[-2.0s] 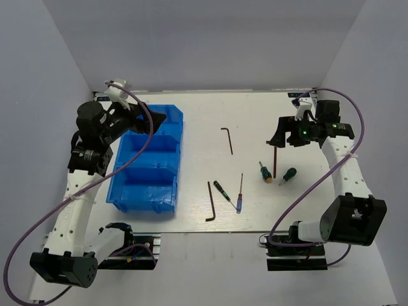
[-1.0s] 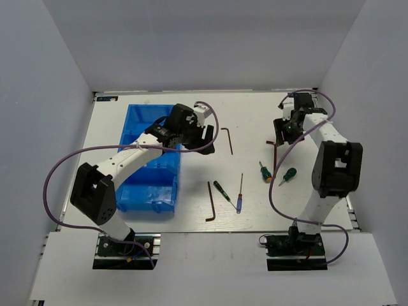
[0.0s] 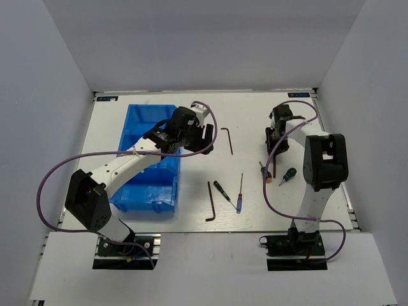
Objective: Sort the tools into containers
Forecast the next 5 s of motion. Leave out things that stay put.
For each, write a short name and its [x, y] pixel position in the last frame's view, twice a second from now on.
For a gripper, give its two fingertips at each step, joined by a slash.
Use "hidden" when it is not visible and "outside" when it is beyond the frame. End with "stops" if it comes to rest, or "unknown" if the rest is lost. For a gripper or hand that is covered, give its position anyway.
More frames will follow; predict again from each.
large brown hex key: [274, 157] [273, 157] [246, 129] [196, 113] [173, 105] hidden hidden [155, 129] stops
robot's left gripper: [198, 143]/[212, 148] [197, 142]/[211, 147] [185, 122]/[201, 125] [180, 123]/[196, 125] [174, 124]/[191, 125] [174, 124]/[190, 125] [194, 128]/[194, 128] [201, 140]/[215, 141] [196, 150]/[210, 150] [195, 149]/[210, 149] [196, 146]/[211, 146]
robot's right gripper: [270, 154]/[277, 154] [273, 155]/[273, 155] [242, 124]/[242, 124] [188, 104]/[188, 104] [170, 98]/[170, 98] [158, 111]/[161, 106] [191, 94]/[191, 94] [225, 122]/[232, 119] [230, 138]/[235, 136] [228, 141]/[232, 139] [224, 142]/[229, 141]

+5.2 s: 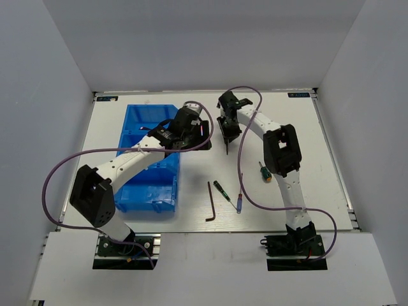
small brown hex key: [226, 140] [221, 141] [214, 142] hidden [158, 117] [156, 129] stops
medium brown hex key: [211, 203] [211, 203] [211, 203] [211, 203] [211, 203] [211, 203] [211, 203] [210, 202] [206, 176] [201, 143] [176, 114]
thin black-green screwdriver: [224, 194] [224, 194] [224, 194] [224, 194] [224, 194] [224, 194] [224, 194] [225, 194] [229, 193] [234, 191] [235, 191]
robot's left gripper: [196, 145]/[210, 145] [193, 146]/[208, 146] [191, 135]/[205, 136] [185, 130]/[199, 130] [186, 134]/[191, 135] [205, 165]/[207, 165] [207, 199]/[219, 201] [206, 203]/[214, 204] [211, 202]/[211, 202] [201, 142]/[201, 142] [173, 109]/[173, 109]
robot's right gripper: [225, 142]/[229, 142] [225, 143]/[225, 143] [207, 136]/[207, 136] [170, 104]/[170, 104] [157, 120]/[160, 116] [217, 94]/[219, 94] [255, 150]/[258, 150] [257, 145]/[260, 145] [259, 149]/[265, 149] [262, 153]/[264, 153] [262, 156]/[263, 156]

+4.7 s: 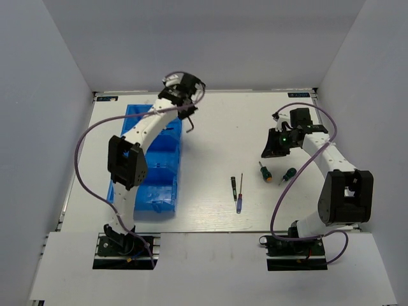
medium brown hex key: [187, 117] [170, 113] [159, 124] [157, 127] [157, 127] [157, 127] [157, 127] [157, 127] hidden [157, 127] [157, 127]
thin black-green screwdriver: [235, 191] [235, 191] [235, 191] [234, 192] [234, 193] [223, 172] [166, 134] hidden hidden hidden [145, 157]
robot's left gripper: [188, 116]/[188, 116] [167, 108]/[167, 108] [155, 117]/[163, 107] [155, 122]/[170, 117] [147, 136]/[164, 134] [147, 144]/[164, 142] [146, 142]/[161, 142] [156, 143]/[160, 144] [195, 156]/[198, 156] [237, 178]/[250, 173] [251, 199]/[263, 194]
robot's right gripper: [262, 156]/[264, 156] [261, 158]/[264, 158] [249, 167]/[254, 166] [231, 180]/[237, 178] [227, 185]/[232, 183] [217, 167]/[218, 166] [159, 125]/[160, 124] [154, 130]/[156, 126] [233, 148]/[240, 144] [274, 145]/[282, 143] [285, 143]/[294, 143]

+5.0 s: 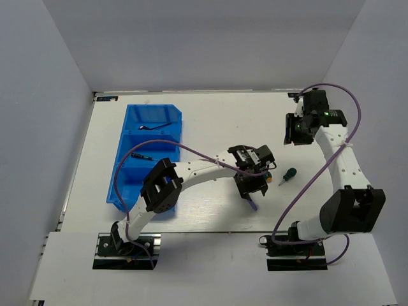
blue-handled screwdriver: [246, 196] [247, 196] [236, 188] [196, 142] [162, 146] hidden hidden [157, 150] stops
stubby green screwdriver with orange cap: [265, 173] [265, 173] [265, 173] [265, 173] [265, 173] [265, 173] [264, 173] [236, 154] [168, 164] [152, 173] [164, 196]
robot's left gripper: [251, 199]/[263, 194] [243, 205]/[253, 202] [244, 205]/[246, 204] [196, 144]/[198, 142] [163, 148]/[164, 146] [153, 156]/[161, 143] [151, 148]/[165, 140] [148, 140]/[163, 138] [131, 134]/[146, 132] [125, 141]/[140, 137] [137, 145]/[151, 143]
robot's right gripper: [285, 143]/[294, 143] [284, 151]/[293, 152] [284, 161]/[293, 163] [280, 170]/[285, 171] [277, 171]/[286, 172] [265, 172]/[274, 172] [263, 176]/[270, 174] [241, 151]/[244, 148] [173, 170]/[173, 165] [153, 179]/[154, 173] [162, 168]/[164, 162]

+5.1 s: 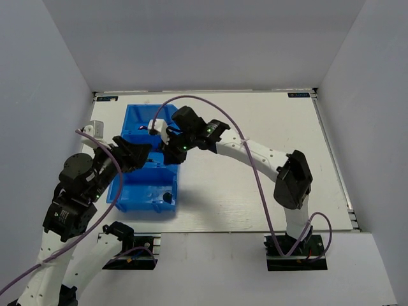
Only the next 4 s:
stubby green screwdriver with orange cap: [165, 198] [155, 200] [155, 200] [155, 200] [155, 200] [155, 200] [155, 200] [151, 198] [154, 194]
stubby green screwdriver: hidden [288, 176] [288, 176] [287, 176] [272, 170] [208, 153] [165, 178] [162, 190] [166, 187]
robot's left gripper: [138, 145]/[150, 143] [161, 158]/[166, 157] [165, 155]/[171, 154] [170, 154]/[176, 153] [171, 153]/[177, 152] [170, 146]/[175, 145] [162, 143]/[167, 144] [160, 144]/[167, 145] [163, 144]/[179, 146]
robot's right gripper: [164, 162]/[165, 160] [259, 152]/[273, 148] [277, 173]/[290, 174] [279, 173]/[292, 177] [281, 172]/[288, 175] [208, 152]/[211, 150] [164, 182]/[165, 179] [158, 178]/[163, 170] [245, 122]/[261, 120]

